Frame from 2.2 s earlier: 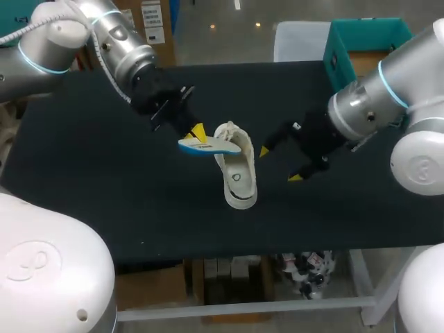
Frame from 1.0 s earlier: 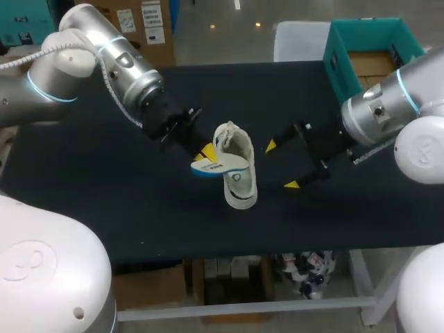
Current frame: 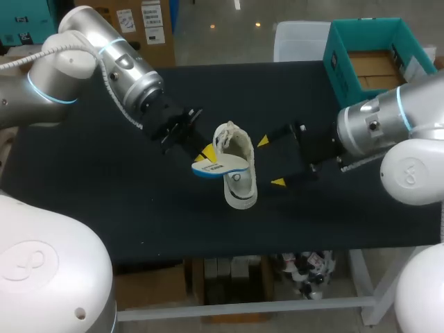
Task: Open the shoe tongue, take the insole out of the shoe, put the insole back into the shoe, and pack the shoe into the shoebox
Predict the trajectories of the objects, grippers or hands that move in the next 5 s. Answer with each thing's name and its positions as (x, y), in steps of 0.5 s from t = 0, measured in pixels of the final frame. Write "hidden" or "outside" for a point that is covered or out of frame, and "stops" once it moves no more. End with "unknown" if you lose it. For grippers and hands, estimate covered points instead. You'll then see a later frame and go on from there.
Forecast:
white and blue insole: (221, 165) (221, 165) (219, 170) (222, 170) (226, 171) (225, 173) (225, 173) (229, 180) (229, 178) (227, 174) (227, 173)
robot's left gripper: (211, 158) (211, 158) (208, 163) (209, 162) (216, 165) (215, 166) (214, 168) (217, 171) (221, 166) (224, 163) (224, 162)
robot's right gripper: (272, 164) (265, 167) (257, 168) (252, 169) (249, 169) stops

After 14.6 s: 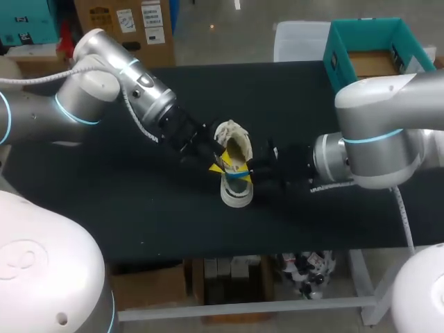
robot's left gripper: (225, 164) (229, 167) (229, 167) (228, 167) (229, 168) (221, 167) (207, 156) (185, 149) (158, 135) (128, 132) (117, 134)
robot's right gripper: (243, 175) (243, 174) (242, 173) (242, 173) (242, 176) (243, 178) (242, 180) (241, 187) (242, 188) (240, 182) (237, 176)

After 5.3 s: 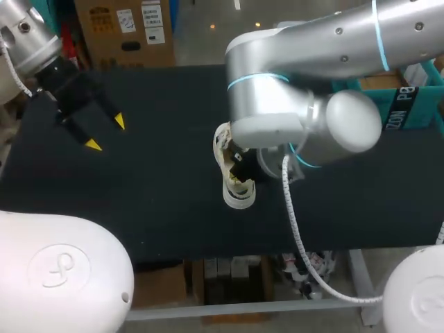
robot's left gripper: (109, 134) (101, 135) (103, 134) (100, 130) (96, 129) (94, 130) (93, 131) (91, 136) (79, 133) (68, 130) (63, 127)
robot's right gripper: (236, 177) (235, 181) (235, 170) (243, 161) (246, 145) (248, 132) (260, 128) (260, 124) (266, 126) (259, 142) (255, 140)

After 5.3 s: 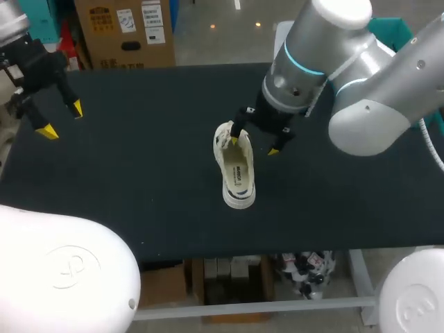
white sneaker: (235, 164) (235, 164) (235, 164) (242, 153) (253, 133) (264, 114) (288, 90) (322, 63) (353, 41) (372, 42) (379, 43)
white and blue insole: (236, 168) (236, 168) (236, 168) (242, 156) (252, 135) (262, 115) (286, 91) (318, 64) (349, 42) (369, 43) (377, 44)
robot's left gripper: (66, 121) (77, 120) (79, 119) (82, 120) (87, 112) (94, 107) (97, 109) stops
robot's right gripper: (255, 145) (262, 148) (257, 156) (252, 157) (253, 141) (270, 111) (299, 73) (334, 45) (364, 32) (386, 32) (401, 40)

